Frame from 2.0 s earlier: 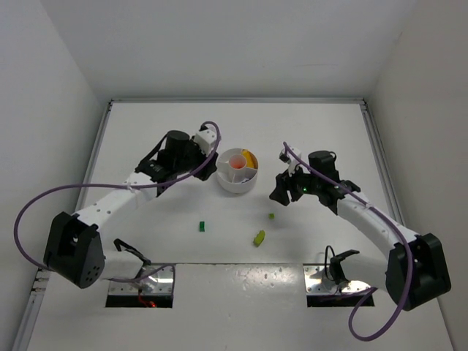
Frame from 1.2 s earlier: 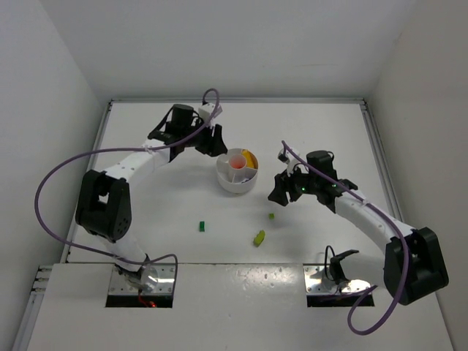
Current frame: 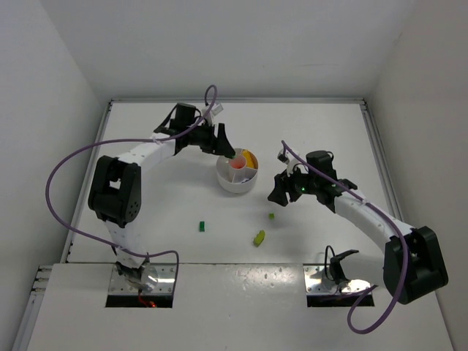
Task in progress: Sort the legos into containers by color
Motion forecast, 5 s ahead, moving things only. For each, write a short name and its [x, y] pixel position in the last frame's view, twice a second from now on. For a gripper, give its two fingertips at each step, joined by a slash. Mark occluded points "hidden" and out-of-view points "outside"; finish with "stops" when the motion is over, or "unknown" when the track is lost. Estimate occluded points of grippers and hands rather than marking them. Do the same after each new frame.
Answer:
robot's left gripper: [226, 150]/[235, 152] [224, 147]/[236, 150] [224, 142]/[236, 145] [204, 149]/[213, 155] [186, 204]/[191, 221] [196, 214]/[187, 232] [205, 217]/[195, 223] [208, 225]/[194, 231] [208, 226]/[195, 232] [205, 229]/[196, 232] [214, 220]/[210, 222]

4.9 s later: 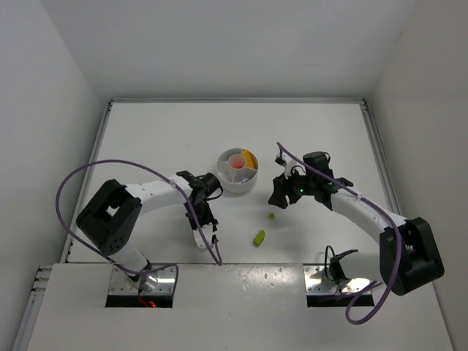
dark green rectangular lego: hidden [224, 179] [223, 147] [223, 143] [226, 151] hidden hidden hidden hidden hidden hidden
robot's left gripper: [208, 226]/[204, 227] [226, 184]/[226, 188] [226, 141]/[228, 143] [225, 138]/[228, 139] [228, 147]/[232, 148] [226, 142]/[235, 145] [174, 99]/[195, 107] [155, 131]/[175, 134] stops
robot's right gripper: [269, 201]/[277, 193] [266, 198]/[274, 190] [265, 195]/[273, 188] [265, 195]/[273, 188] [265, 195]/[273, 188] [265, 195]/[273, 188] [268, 215]/[272, 197] [270, 240]/[259, 218] [263, 244]/[254, 231] [252, 234]/[249, 229] [217, 181]/[219, 175]

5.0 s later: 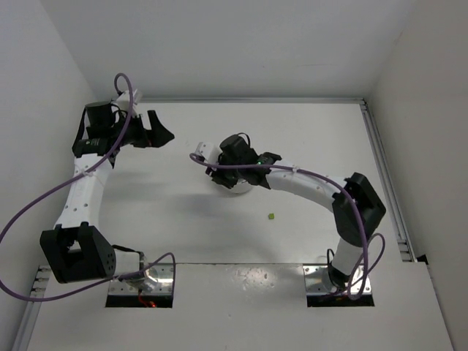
robot's right gripper: [218, 180]/[220, 174] [223, 164]/[227, 160] [224, 163]/[228, 159] [222, 167]/[231, 159] [263, 189]/[270, 181] [272, 217]/[276, 205] [272, 218]/[272, 206] [271, 220]/[271, 210] [261, 212]/[261, 209] [217, 162]/[219, 159] [223, 168]/[224, 165]

